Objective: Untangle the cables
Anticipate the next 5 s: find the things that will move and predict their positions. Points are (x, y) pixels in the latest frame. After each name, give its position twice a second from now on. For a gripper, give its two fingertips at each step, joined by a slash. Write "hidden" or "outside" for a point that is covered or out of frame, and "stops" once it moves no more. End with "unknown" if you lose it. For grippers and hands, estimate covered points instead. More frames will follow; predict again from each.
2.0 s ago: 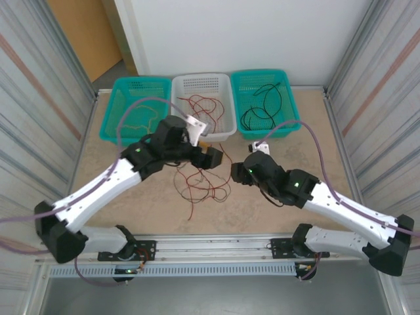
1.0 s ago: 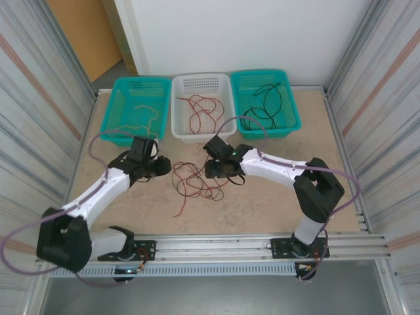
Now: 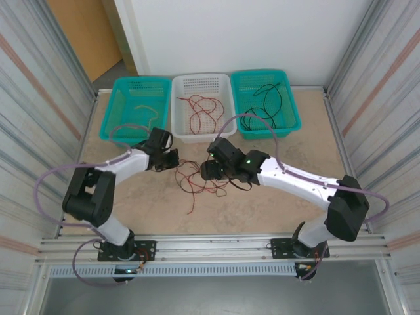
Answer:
red cable: (197, 181) (196, 177) (196, 173) (196, 170) (195, 168) (195, 169) (196, 167) (198, 163) (188, 171) (198, 179) (202, 189)
black cable: (203, 182) (211, 182) (210, 180) (209, 177) (210, 176) (211, 177) (212, 177) (210, 179) (202, 179) (207, 182) (207, 184)
black cable: (192, 177) (198, 169) (199, 165) (201, 161) (200, 159) (203, 159) (204, 159) (196, 156) (190, 165) (198, 173) (201, 178)
robot's left gripper: (177, 163)/(177, 162) (192, 152)/(192, 152) (193, 147)/(194, 147) (194, 142)/(194, 142) (194, 138)/(195, 138) (197, 138)/(197, 138) (199, 136)/(199, 136) (187, 129)/(188, 129) (189, 140)/(190, 140) (196, 145)/(197, 145) (193, 167)/(193, 168)
robot's right gripper: (205, 171)/(219, 168) (206, 159)/(221, 157) (205, 156)/(220, 150) (219, 151)/(228, 148) (207, 159)/(214, 155) (199, 154)/(209, 148) (202, 149)/(208, 144) (209, 150)/(210, 149) (215, 162)/(216, 162) (223, 153)/(232, 150) (222, 161)/(231, 159)

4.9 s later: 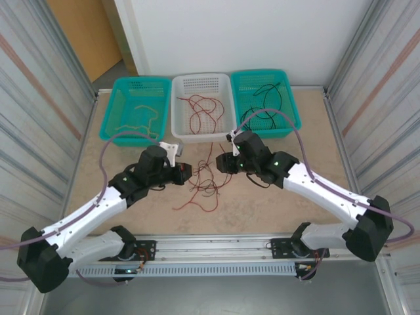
red cable: (202, 188) (200, 193) (200, 195) (199, 196) (199, 175) (202, 143) (233, 110) (229, 126) (229, 131) (232, 130) (230, 125)
black cable: (207, 184) (208, 184) (209, 184) (209, 184) (206, 181) (202, 175) (206, 147) (215, 152) (211, 165) (203, 179) (198, 190)
black cable: (200, 178) (203, 181) (204, 182) (204, 182) (199, 179) (192, 171) (182, 173) (192, 176) (194, 181) (192, 187) (190, 192)
robot's left gripper: (193, 169)/(193, 169) (199, 172)/(199, 172) (201, 175)/(201, 176) (198, 177)/(198, 177) (196, 177)/(196, 177) (183, 188)/(183, 189) (155, 190)/(156, 190) (157, 187)/(165, 185) (194, 162)/(211, 169) (176, 160)/(180, 159) (173, 169)/(174, 169)
robot's right gripper: (219, 161)/(228, 159) (209, 157)/(219, 155) (195, 161)/(204, 158) (195, 167)/(202, 164) (199, 166)/(199, 166) (211, 114)/(211, 114) (251, 76)/(251, 77) (247, 97)/(248, 97) (218, 120)/(218, 120) (240, 114)/(241, 114) (249, 100)/(249, 100)

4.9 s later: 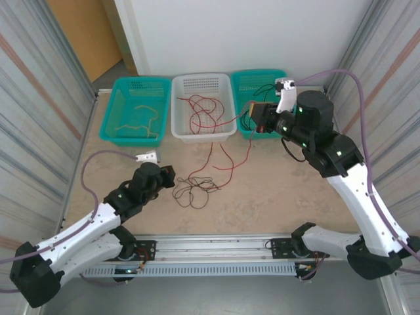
red cable: (234, 130) (214, 106) (204, 101) (203, 107) (201, 114) stops
black cable: (198, 190) (198, 190) (198, 190) (198, 190) (198, 190) (198, 190) (198, 191) (199, 192) (198, 190) (188, 181) (198, 179)
black cable: (190, 192) (190, 192) (190, 192) (190, 192) (190, 192) (190, 193) (190, 193) (191, 194) (193, 183) (190, 149) (191, 129)
robot's left gripper: (172, 168)/(173, 168) (168, 171)/(180, 169) (166, 170)/(179, 169) (169, 170)/(181, 170) (179, 193)/(191, 191) (186, 189)/(197, 188) (196, 179)/(203, 179) (194, 185)/(196, 185) (201, 171)/(201, 171) (182, 128)/(183, 128) (175, 102)/(176, 102)
robot's right gripper: (253, 106)/(253, 105) (229, 69)/(229, 69) (211, 82)/(220, 84) (204, 154)/(220, 150) (206, 181)/(212, 179) (211, 184)/(211, 184) (209, 184)/(209, 184) (218, 176)/(219, 176) (223, 176)/(224, 176) (204, 167)/(220, 163) (195, 151)/(213, 146)

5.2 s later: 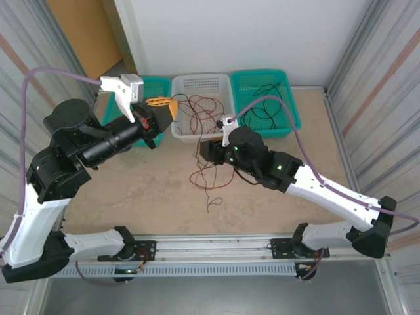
black cable: (209, 182) (240, 155) (270, 159) (309, 178) (309, 152) (282, 100) (265, 109) (262, 113) stops
black cable: (194, 128) (178, 127) (180, 137) (126, 171) (109, 167) (168, 168) (185, 168) (184, 156) (182, 142) (180, 128) (175, 127)
robot's left gripper: (176, 103)/(177, 103) (122, 108)/(123, 108) (90, 129)/(90, 129) (75, 134)/(75, 133) (96, 121)/(97, 121) (162, 146)/(163, 146) (171, 149)/(171, 149) (171, 140)/(171, 141) (170, 118)/(170, 119) (164, 104)/(165, 105) (159, 97)/(159, 97)
robot's right gripper: (202, 143)/(211, 140) (277, 144)/(278, 144) (308, 155)/(308, 155) (351, 161)/(351, 161) (327, 131)/(327, 131) (311, 61)/(311, 61) (287, 52)/(292, 55) (253, 103)/(270, 107) (202, 159)/(216, 144) (177, 170)/(188, 158) (170, 172)/(185, 160)

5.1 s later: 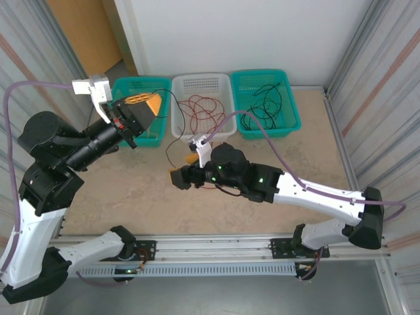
red cable: (214, 171) (214, 171) (214, 171) (214, 171) (214, 171) (214, 171) (214, 171) (216, 171) (225, 176) (233, 177) (219, 146)
black cable: (173, 128) (185, 136) (223, 134) (267, 101) (266, 110) (265, 116) stops
robot's left gripper: (159, 97)/(159, 97) (156, 96)/(156, 96) (159, 136)/(179, 139) (171, 175)/(188, 175) (175, 192)/(191, 187) (184, 191)/(200, 186) (196, 186)/(206, 183) (196, 185)/(204, 182) (201, 184)/(202, 184) (216, 155)/(217, 155) (186, 73)/(186, 73)
robot's right gripper: (170, 171)/(185, 160) (177, 164)/(178, 164) (248, 79)/(248, 79) (267, 72)/(267, 72) (261, 106)/(280, 112) (269, 135)/(284, 142) (255, 153)/(271, 157) (264, 153)/(279, 156) (269, 152)/(283, 156) (276, 151)/(290, 155) (276, 157)/(290, 161)

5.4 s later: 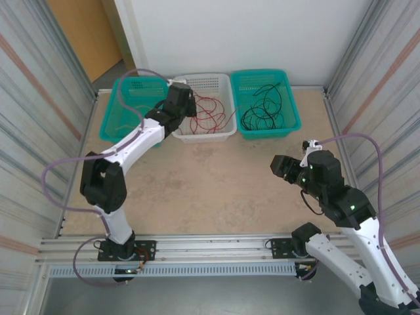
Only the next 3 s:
robot's left gripper: (186, 102)/(187, 102) (172, 108)/(197, 111) (121, 151)/(145, 151) (122, 153)/(144, 152) (124, 149)/(146, 149) stops
robot's right gripper: (274, 159)/(289, 162) (277, 155)/(300, 162) (284, 152)/(310, 158) (283, 159)/(305, 163) (260, 154)/(281, 149) (275, 151)/(296, 151) (276, 146)/(298, 147)

